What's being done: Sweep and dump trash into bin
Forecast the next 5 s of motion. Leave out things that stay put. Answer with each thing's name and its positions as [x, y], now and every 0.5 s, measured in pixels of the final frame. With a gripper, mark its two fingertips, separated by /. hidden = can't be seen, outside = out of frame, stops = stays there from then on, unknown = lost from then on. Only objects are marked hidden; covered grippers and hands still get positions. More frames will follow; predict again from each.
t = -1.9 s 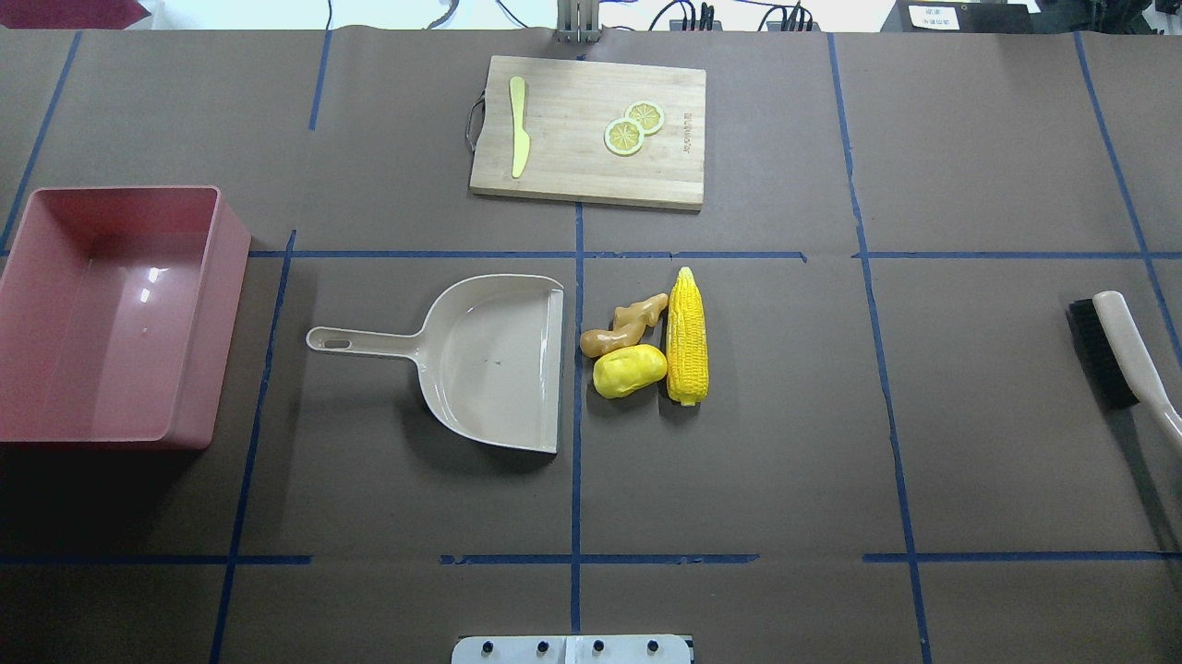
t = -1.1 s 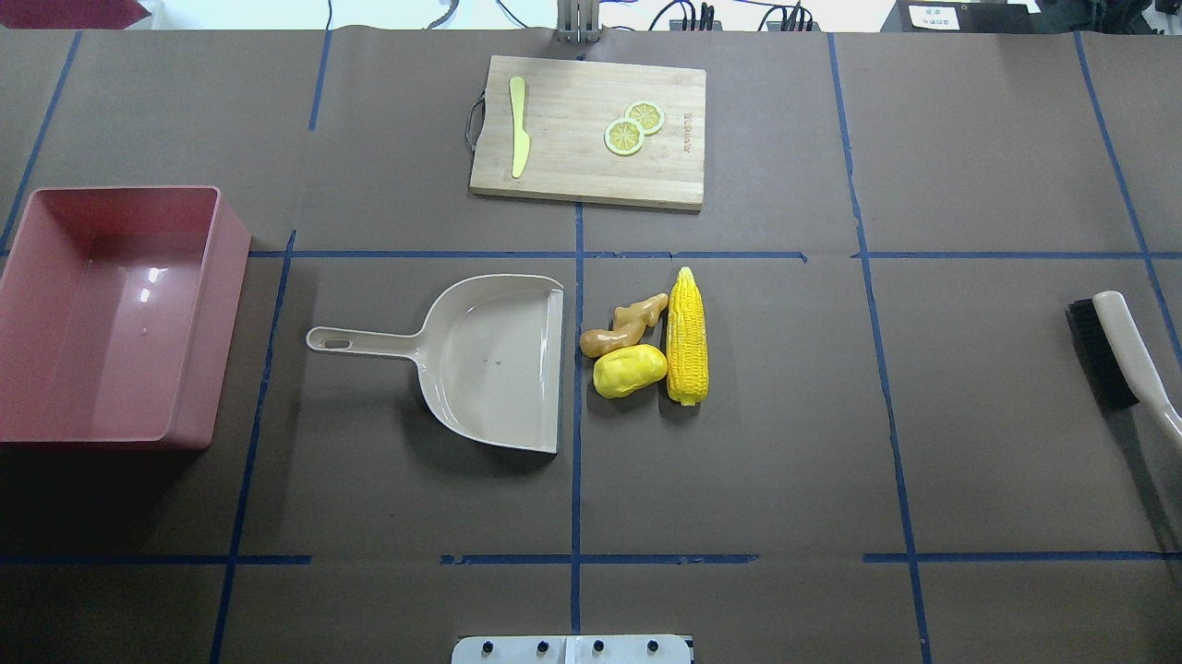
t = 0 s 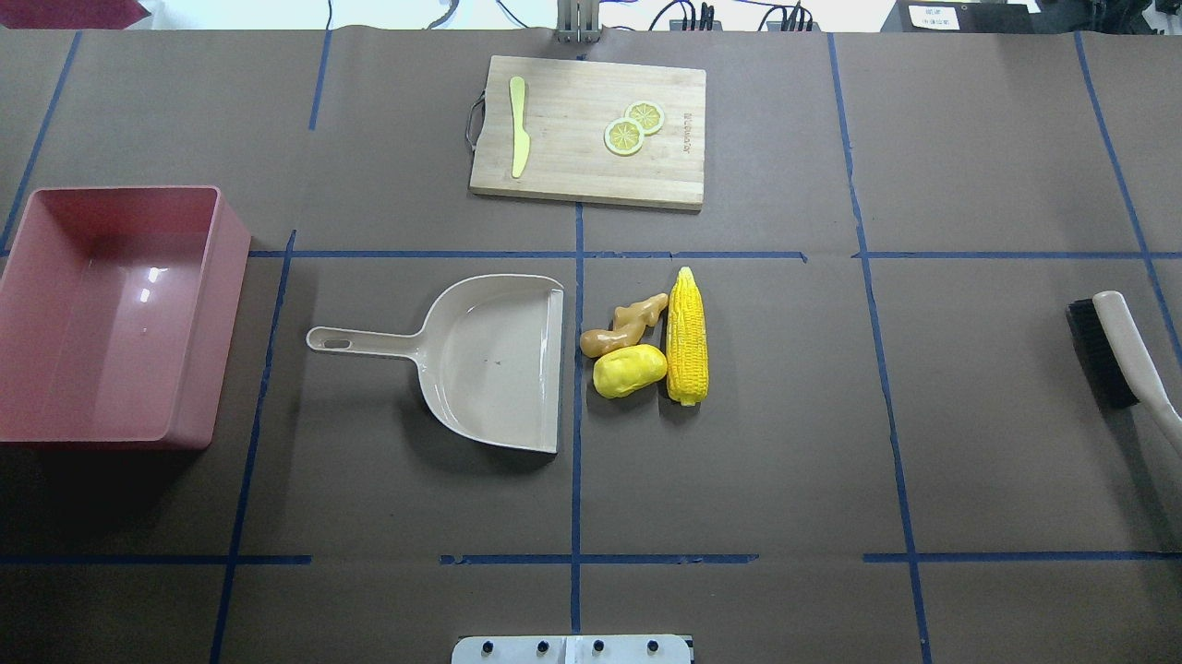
hand brush with black bristles: [1127, 367] [1127, 367] [1126, 367] [1121, 367] [1120, 364] [1118, 360] [1115, 356] stops
robot's left gripper: outside outside outside outside outside [150, 141]/[184, 193] [336, 199]/[352, 260] [435, 287]/[441, 355] [405, 296]/[399, 366] [387, 310]/[380, 378] [383, 321]/[377, 383]
robot's right gripper: outside [1146, 401]/outside [1130, 438]/outside [1140, 444]/[1158, 441] [1133, 438]/[1151, 435] [1132, 435]/[1150, 432] [1125, 430]/[1143, 426] stops

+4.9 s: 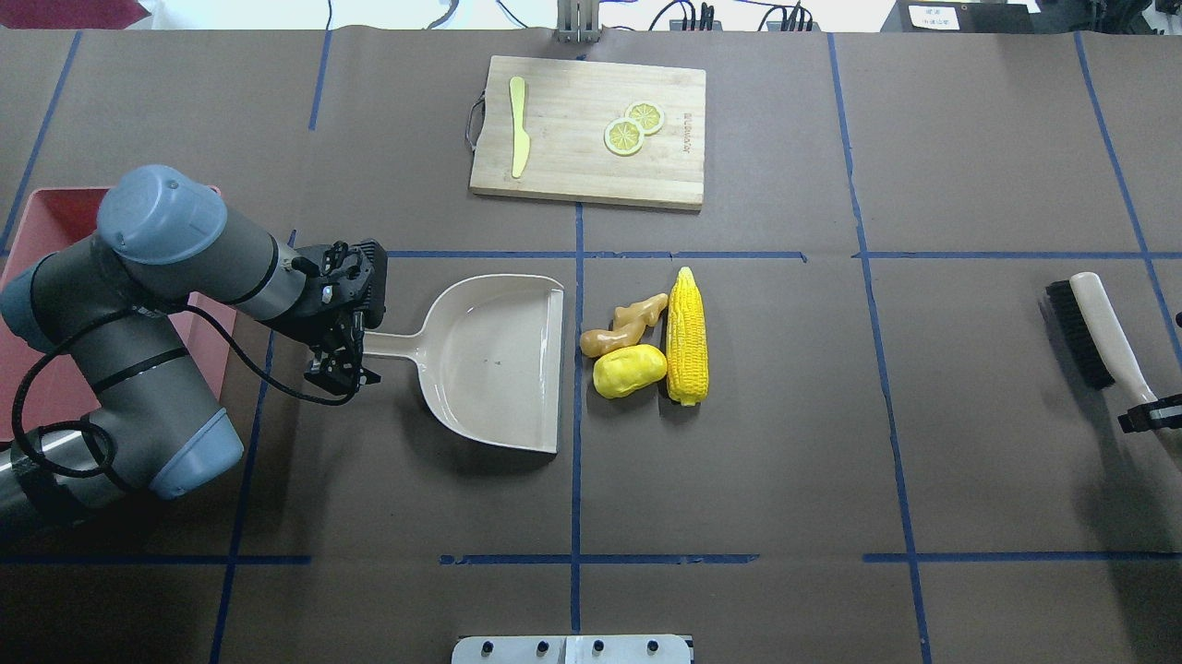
beige dustpan: [473, 360] [473, 360] [474, 356] [477, 339] [472, 331] [471, 338] [479, 353] [485, 362] stops
hand brush with black bristles: [1108, 350] [1108, 350] [1108, 350] [1108, 349] [1105, 346] [1089, 342] [1065, 336] [1037, 332] [940, 352] [831, 381] [756, 391]
robot's left gripper: [384, 317]/[378, 382] [384, 330]/[379, 390] [391, 347]/[389, 378] [394, 339]/[392, 361] [386, 320]/[385, 344] [383, 336]/[380, 360] [396, 353]/[394, 376] [399, 354]/[398, 377] stops
robot's right gripper: [1119, 425]/[1136, 421] [1119, 425]/[1137, 422] [1119, 425]/[1137, 422] [1119, 425]/[1137, 422] [1111, 418]/[1129, 416] [1101, 415]/[1120, 413] [1065, 402]/[1084, 402] [987, 401]/[1005, 402] [907, 419]/[925, 422] [808, 458]/[826, 460] [734, 455]/[752, 457]

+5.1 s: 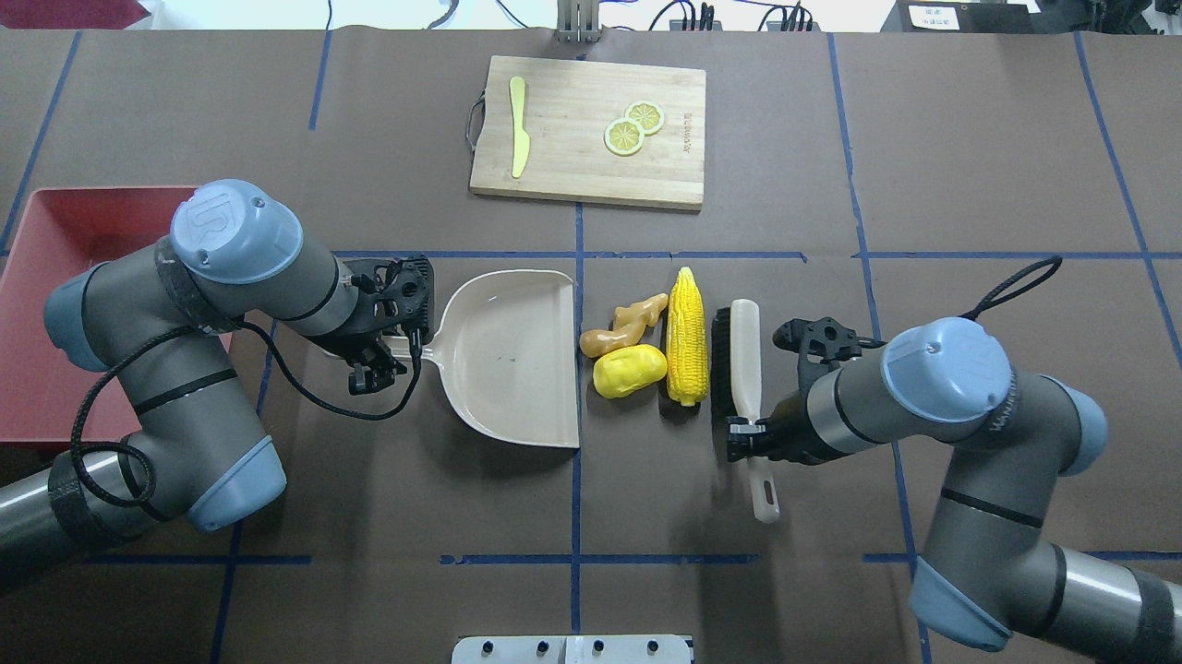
hand brush with black bristles: [742, 389] [694, 386] [631, 387] [595, 398] [570, 410] [581, 413] [592, 416] [629, 396] [687, 364] [716, 351] [744, 341]
yellow corn cob: [687, 339] [652, 334] [591, 329] [556, 325] [532, 321] stops
tan ginger root: [624, 326] [609, 312] [580, 288] [568, 281] stops
lumpy yellow toy potato: [630, 371] [593, 374] [535, 380] [508, 380] [493, 378] stops
robot's right gripper: [710, 450]/[729, 453] [656, 450]/[675, 452] [609, 449]/[629, 451] [573, 461]/[592, 462] [553, 478]/[573, 478] [556, 482]/[576, 482] [581, 486]/[601, 487] [611, 469]/[632, 470] [685, 434]/[705, 432] [727, 414]/[746, 411] [749, 410]/[768, 407]

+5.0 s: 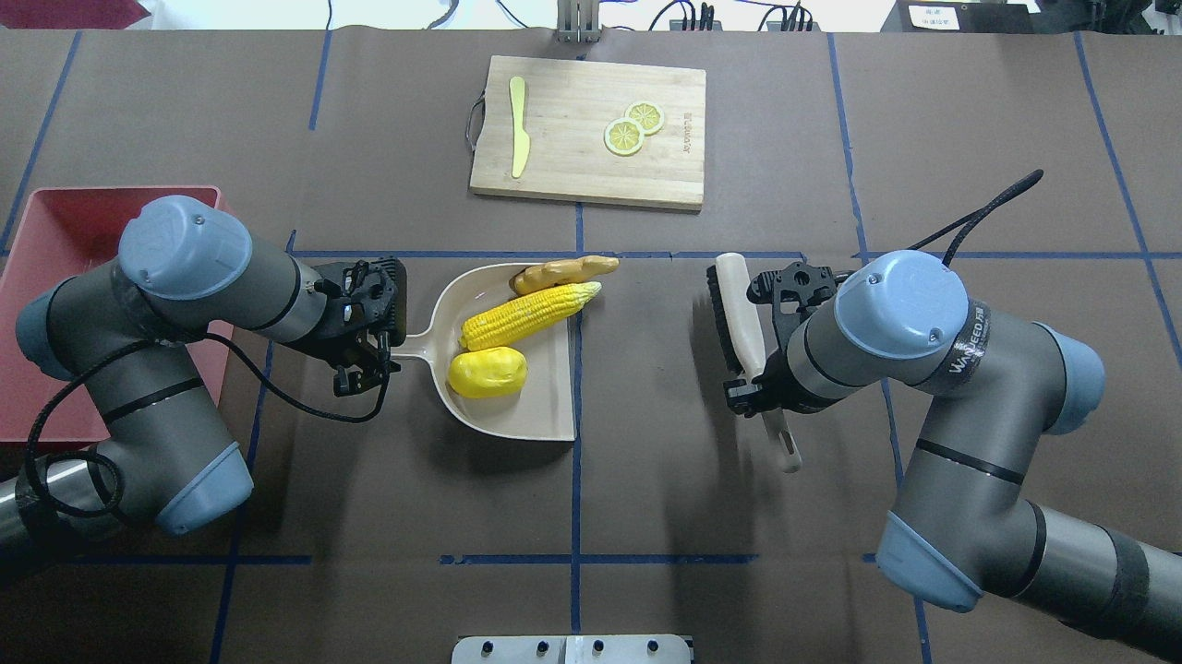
beige dustpan: [484, 349] [464, 338] [384, 296] [283, 250] [182, 208] [94, 170] [40, 183] [13, 214] [9, 239] stops
hand brush with black bristles: [744, 341] [755, 343] [761, 343] [761, 343] [763, 338] [783, 321] [790, 318] stops
yellow corn cob: [526, 315] [509, 304] [429, 257] [327, 208] [235, 165] [142, 122] [80, 144] [48, 210] [40, 260] [37, 268] [37, 271]
tan ginger root: [561, 275] [546, 263] [471, 211] [377, 156] [289, 111] [194, 59] [134, 88] [133, 182] [176, 278] stops
lumpy yellow toy potato: [486, 373] [466, 363] [380, 324] [275, 277] [182, 235] [94, 196] [37, 214] [11, 266] [7, 305] stops
robot's left gripper: [397, 348]/[396, 372] [369, 334]/[367, 358] [292, 305]/[288, 328] [194, 264]/[188, 287] [78, 216]/[71, 239] outside outside outside outside outside outside
robot's right gripper: [749, 410]/[768, 407] [760, 409]/[779, 407] [763, 409]/[782, 406] [764, 409]/[783, 406] [774, 401]/[793, 397] [790, 385]/[809, 381] stops

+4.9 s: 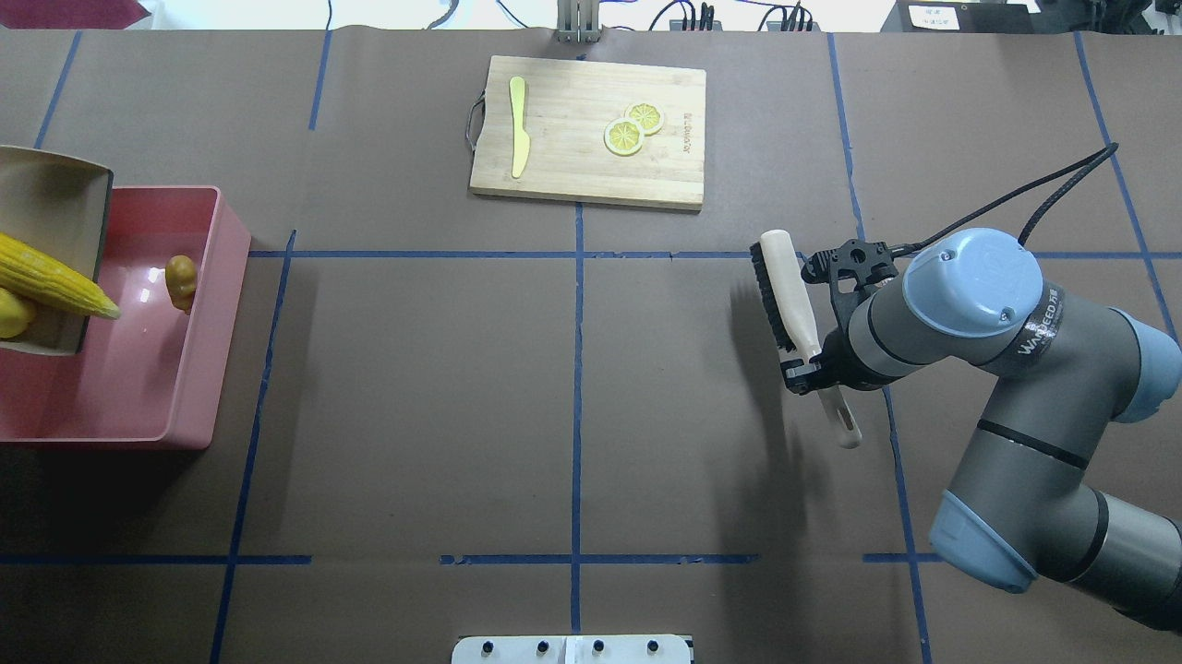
beige dustpan: [7, 245] [11, 232] [7, 227] [4, 226] [5, 237] [6, 249] [20, 192] [88, 155] [284, 231] [421, 338] [456, 374]
yellow corn cob: [35, 275] [42, 260] [39, 258] [48, 262] [107, 276] [166, 291] [166, 293] [166, 293] [166, 293] [166, 293] hidden
tan ginger root: [181, 282] [181, 282] [181, 282] [181, 283] [179, 288] [177, 293] [177, 335] [177, 363] [177, 363] [177, 363] hidden
lumpy yellow toy potato: [2, 312] [3, 300] [2, 297] [14, 307] [80, 361] [146, 415] [146, 415] [146, 415] [146, 415] [146, 415] hidden
robot's left gripper: outside outside outside outside outside outside outside outside [202, 233]/[200, 259] [330, 332]/[327, 358] [376, 371]/[374, 396]

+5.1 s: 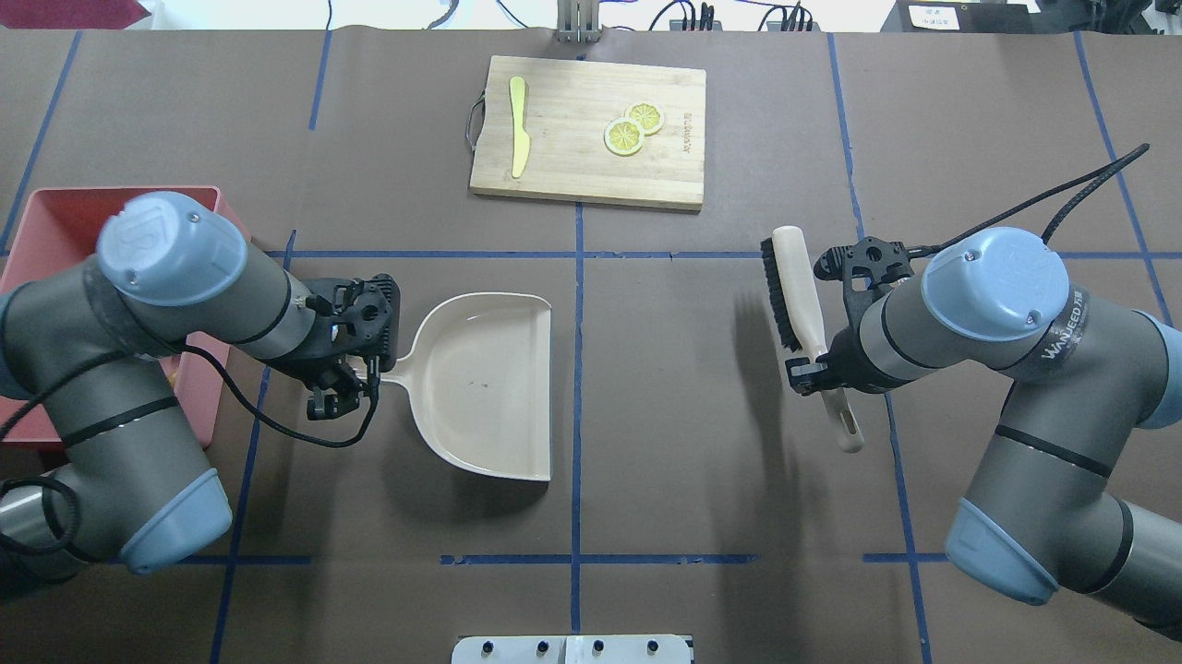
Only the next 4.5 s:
hand brush with black bristles: [802, 317] [800, 317] [800, 317] [800, 317] [800, 317] [801, 316] [806, 313] [874, 308] [1021, 318] [1111, 340]
robot's left gripper: [385, 374]/[384, 398] [408, 368]/[408, 409] [394, 317]/[395, 388] [308, 257]/[319, 329] [119, 182]/[153, 248] outside outside outside outside outside
robot's right gripper: [801, 388]/[821, 386] [800, 389]/[820, 386] [799, 389]/[819, 386] [800, 389]/[819, 386] [800, 387]/[820, 385] [801, 386]/[821, 384] [802, 384]/[821, 382] [848, 369]/[869, 367] [1029, 381]/[1049, 377] [1134, 423]/[1154, 420]

